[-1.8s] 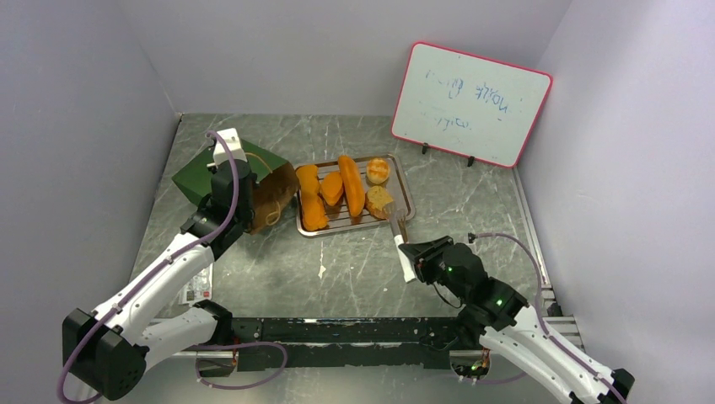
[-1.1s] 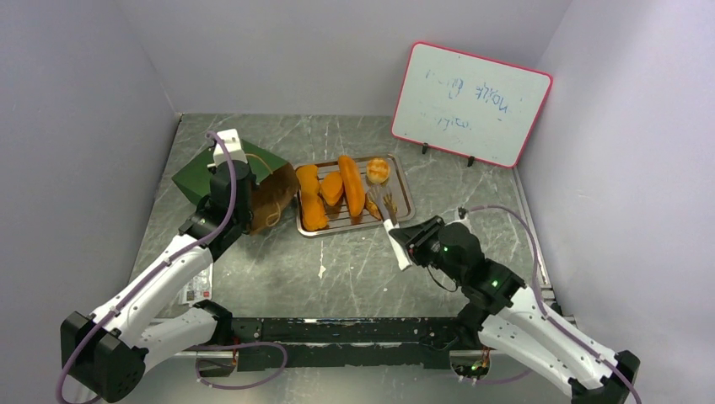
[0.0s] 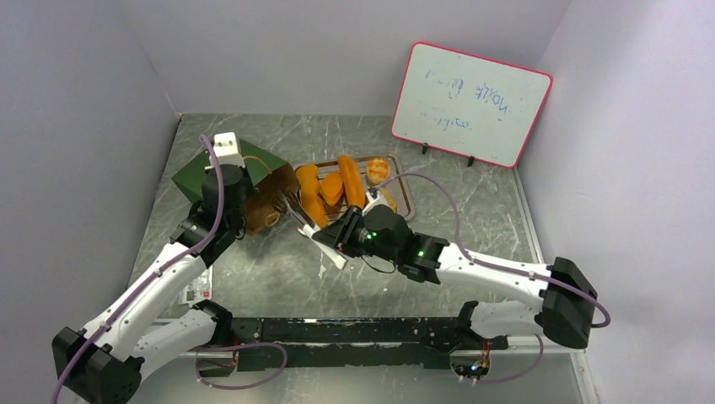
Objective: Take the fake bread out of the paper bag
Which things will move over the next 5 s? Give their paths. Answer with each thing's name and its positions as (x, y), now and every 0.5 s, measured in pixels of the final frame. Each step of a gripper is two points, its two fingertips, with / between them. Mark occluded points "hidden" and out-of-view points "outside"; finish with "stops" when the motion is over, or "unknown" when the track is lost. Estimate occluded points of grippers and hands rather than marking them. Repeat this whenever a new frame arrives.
white-handled tongs: (311, 230) (281, 225) (269, 216) (260, 209) (256, 206) (253, 203) (249, 200) (247, 196) (252, 198) (267, 206) (282, 212)
robot's left gripper: (238, 167)/(241, 167) (237, 172)/(239, 172) (236, 181)/(238, 180) (238, 183)/(241, 183) (241, 183)/(243, 183) (241, 184)/(244, 183) (243, 184)/(245, 184) (244, 185)/(246, 185) (242, 188)/(252, 187) (240, 189)/(254, 188) (261, 203)/(280, 206)
robot's right gripper: (315, 236)/(320, 239) (285, 231)/(291, 234) (272, 218)/(277, 222) (268, 213)/(274, 218) (266, 206)/(272, 212) (263, 205)/(268, 211) (257, 204)/(262, 210) (255, 201)/(259, 207) (263, 205)/(265, 208) (279, 212)/(281, 215) (290, 217)/(292, 220)

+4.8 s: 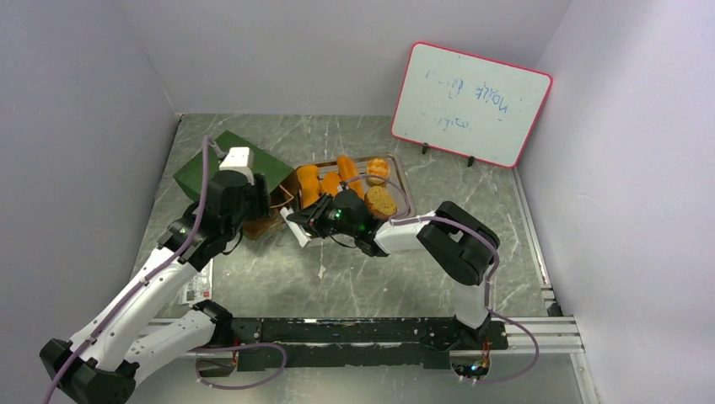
white-handled tongs: (281, 212) (284, 212) (286, 212) (289, 212) (291, 212) (292, 212) (292, 212) (292, 213) (293, 214) (300, 223) (303, 227)
robot's left gripper: (250, 196)/(268, 196) (267, 209)/(288, 213) (267, 203)/(288, 207) (272, 201)/(288, 204) (274, 199)/(290, 201) (277, 204)/(295, 208) (275, 206)/(293, 209) (280, 206)/(284, 207) (273, 195)/(275, 195) (261, 180)/(264, 180) (252, 165)/(254, 165)
robot's right gripper: (289, 218)/(291, 221) (290, 216)/(292, 219) (291, 217)/(293, 220) (293, 218)/(295, 220) (295, 219)/(297, 222) (295, 218)/(297, 221) (295, 218)/(297, 221) (295, 218)/(297, 221) (296, 218)/(299, 221) (303, 229)/(305, 232) (302, 231)/(305, 233)

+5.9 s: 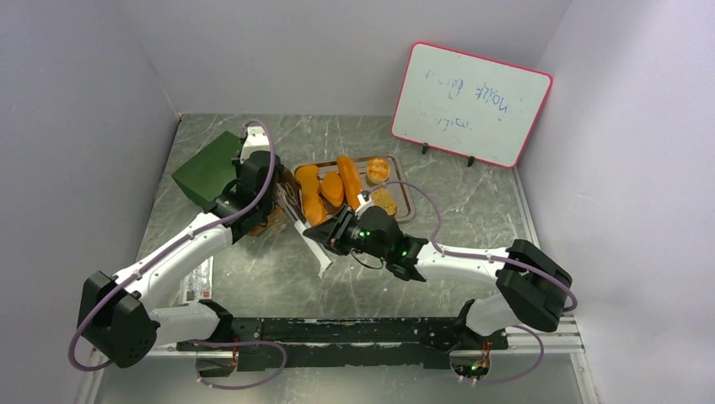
white-handled tongs: (304, 229) (306, 232) (306, 232) (305, 230) (306, 225) (306, 222) (305, 219) (303, 216) (298, 212) (301, 210) (304, 216)
robot's left gripper: (249, 167)/(251, 167) (250, 167)/(252, 167) (251, 172)/(253, 171) (253, 176)/(255, 176) (259, 179)/(261, 179) (263, 181)/(266, 181) (266, 185)/(269, 185) (267, 188)/(269, 188) (266, 188)/(268, 188) (264, 190)/(266, 190) (265, 184)/(267, 184)
robot's right gripper: (306, 233)/(309, 236) (309, 237)/(313, 242) (310, 238)/(315, 244) (309, 233)/(314, 239) (308, 228)/(313, 234) (311, 227)/(317, 233) (313, 221)/(319, 227) (310, 221)/(315, 228) (303, 217)/(307, 223) (307, 212)/(310, 217) (308, 222)/(311, 227)

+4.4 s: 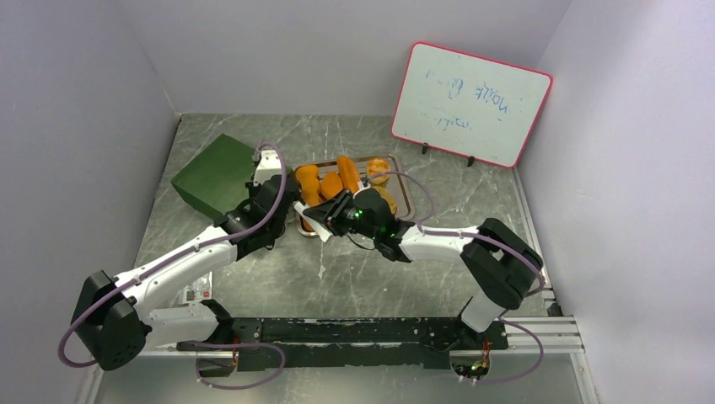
white-handled tongs: (301, 209) (304, 216) (303, 218) (304, 215) (310, 218) (310, 221) (307, 221) (300, 219) (301, 218) (304, 215) (306, 213)
robot's right gripper: (306, 212)/(309, 217) (309, 220)/(312, 225) (307, 221)/(311, 227) (309, 219)/(313, 225) (315, 222)/(320, 228) (315, 225)/(321, 231) (312, 224)/(318, 231) (306, 224)/(310, 229) (308, 224)/(309, 226) (311, 221)/(313, 223) (320, 220)/(321, 222)

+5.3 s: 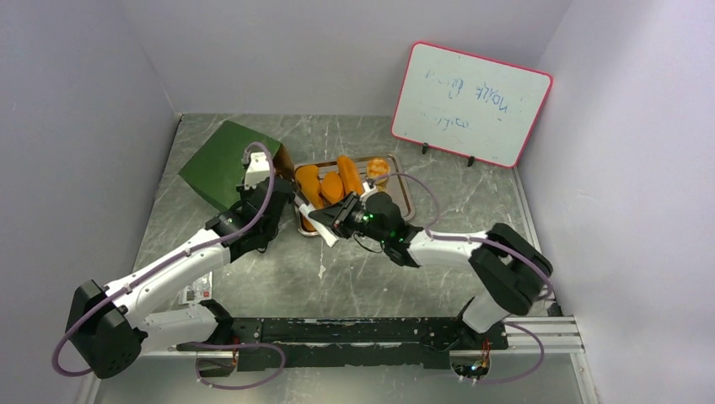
green paper bag: (235, 171) (210, 168) (211, 172) (223, 172) (230, 170) (231, 171) (226, 167) (215, 169) (213, 175) (220, 187) (223, 191)
white-handled tongs: (307, 211) (285, 200) (287, 207) (300, 209) (308, 205) (309, 204) (303, 201) (285, 191) (285, 209) (294, 228) (294, 228)
curved orange croissant: hidden (232, 171) hidden hidden (257, 166) (256, 165) (256, 162) (247, 158) (251, 175) (259, 191) (262, 192)
robot's left gripper: (257, 194)/(259, 194) (272, 201)/(274, 201) (248, 196)/(262, 193) (217, 210)/(247, 197) (210, 214)/(246, 198) (198, 213)/(232, 195) (218, 192)/(221, 191) (226, 192)/(229, 192) (226, 189)/(228, 188) (228, 190)/(230, 190) (232, 194)/(235, 194)
robot's right gripper: (311, 215)/(313, 218) (288, 202)/(289, 205) (288, 209)/(289, 212) (308, 210)/(309, 213) (311, 212)/(312, 214) (313, 212)/(313, 214) (311, 211)/(312, 214) (289, 199)/(291, 202) (284, 212)/(287, 213) (299, 238)/(302, 239) (299, 241)/(306, 243)

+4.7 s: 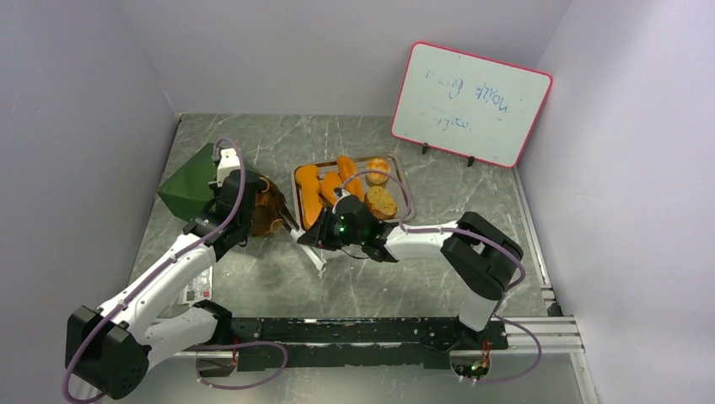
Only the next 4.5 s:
green paper bag: (222, 191) (223, 190) (224, 190) (225, 189) (231, 189) (236, 190) stops
white-handled tongs: (296, 232) (293, 224) (290, 217) (288, 209) (292, 212) (296, 216) (299, 219) (300, 216) (304, 213) (320, 211)
curved orange croissant: (261, 194) (263, 191) (264, 188) (266, 185) (269, 189) (273, 192) (276, 195) (276, 194) (277, 192) (283, 189)
robot's left gripper: (230, 193)/(233, 192) (233, 195)/(236, 194) (236, 195)/(238, 195) (238, 196)/(240, 196) (238, 196)/(240, 196) (241, 198)/(244, 198) (245, 199)/(248, 199) (246, 200)/(248, 199) (242, 198)/(245, 198) (237, 200)/(239, 199)
robot's right gripper: (300, 241)/(305, 242) (298, 239)/(306, 240) (290, 228)/(299, 229) (291, 215)/(298, 218) (303, 214)/(311, 216) (313, 218)/(322, 219) (307, 221)/(317, 221) (308, 222)/(314, 222) (309, 213)/(315, 212) (324, 214)/(331, 214)

